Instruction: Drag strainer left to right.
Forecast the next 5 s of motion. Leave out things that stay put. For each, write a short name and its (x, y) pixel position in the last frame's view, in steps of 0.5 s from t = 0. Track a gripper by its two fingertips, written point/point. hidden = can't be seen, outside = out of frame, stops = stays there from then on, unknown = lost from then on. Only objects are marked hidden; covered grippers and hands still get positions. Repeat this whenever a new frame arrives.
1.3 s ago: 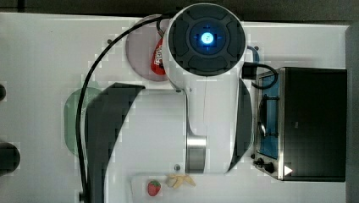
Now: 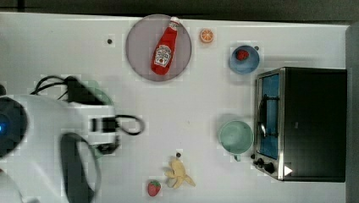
green oval strainer: (90, 123) (90, 123) (90, 123) (90, 123) (90, 123) (96, 121) (107, 119) (120, 119) (139, 119) (161, 119) (179, 121)
gripper: (107, 139)/(82, 116) (70, 150)/(58, 124) (81, 135)/(77, 111) (92, 133)/(91, 109) (102, 131)/(102, 108) (116, 132)/(117, 110) (125, 130)/(127, 107) (137, 130)/(139, 107) (154, 131)/(155, 108) (176, 129)/(177, 107) (194, 135)/(195, 112)

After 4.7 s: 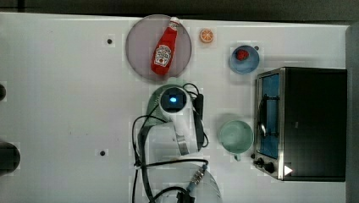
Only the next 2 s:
green oval strainer: (171, 120) (185, 121) (194, 122) stops
gripper: (184, 132)/(186, 110) (200, 131)/(200, 109) (206, 134)/(206, 111) (193, 135)/(184, 109) (199, 156)/(177, 123)

